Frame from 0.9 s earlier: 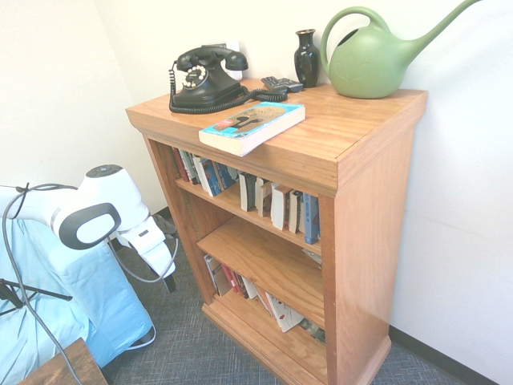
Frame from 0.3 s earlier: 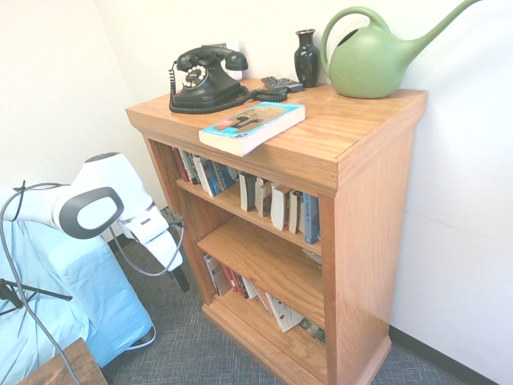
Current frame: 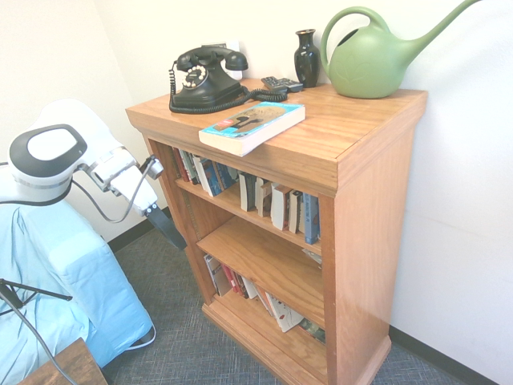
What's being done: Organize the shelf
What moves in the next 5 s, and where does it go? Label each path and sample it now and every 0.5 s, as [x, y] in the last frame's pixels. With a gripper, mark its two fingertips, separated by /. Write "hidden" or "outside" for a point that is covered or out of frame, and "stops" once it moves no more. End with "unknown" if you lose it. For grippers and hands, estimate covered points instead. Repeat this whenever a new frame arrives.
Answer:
blue paperback book: [252, 127] [252, 127] [252, 127] [252, 127] [252, 127] [252, 127] [252, 127] [254, 126] [257, 125] [257, 124] [247, 115]
gripper: [183, 247]/[178, 245] [163, 182]/[173, 202] [159, 137]/[173, 172] [180, 131]/[188, 168] [199, 123]/[206, 160] [212, 118]/[217, 154] [224, 119]/[227, 153] [226, 116]/[229, 151] [233, 127]/[234, 151] [234, 134]/[235, 145] [229, 133]/[229, 139]

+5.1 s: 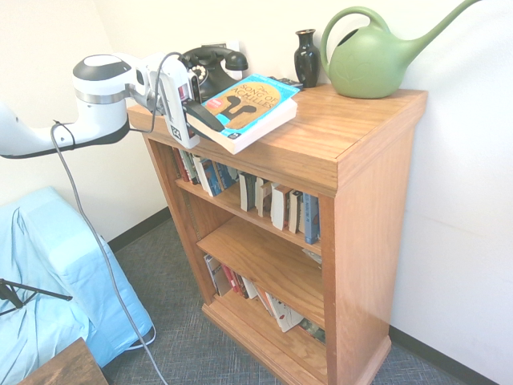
blue paperback book: [243, 111] [197, 125] [160, 180] [163, 195] [176, 198] [188, 199] [196, 197] [203, 194] [210, 191] [215, 188] [217, 180]
gripper: [220, 130]/[221, 135] [172, 155]/[173, 158] [137, 219]/[136, 219] [142, 240]/[140, 239] [158, 234]/[155, 233] [180, 233]/[177, 232] [189, 222]/[185, 221] [196, 219]/[193, 218] [199, 214]/[196, 213] [204, 211]/[201, 210] [208, 201]/[205, 200]

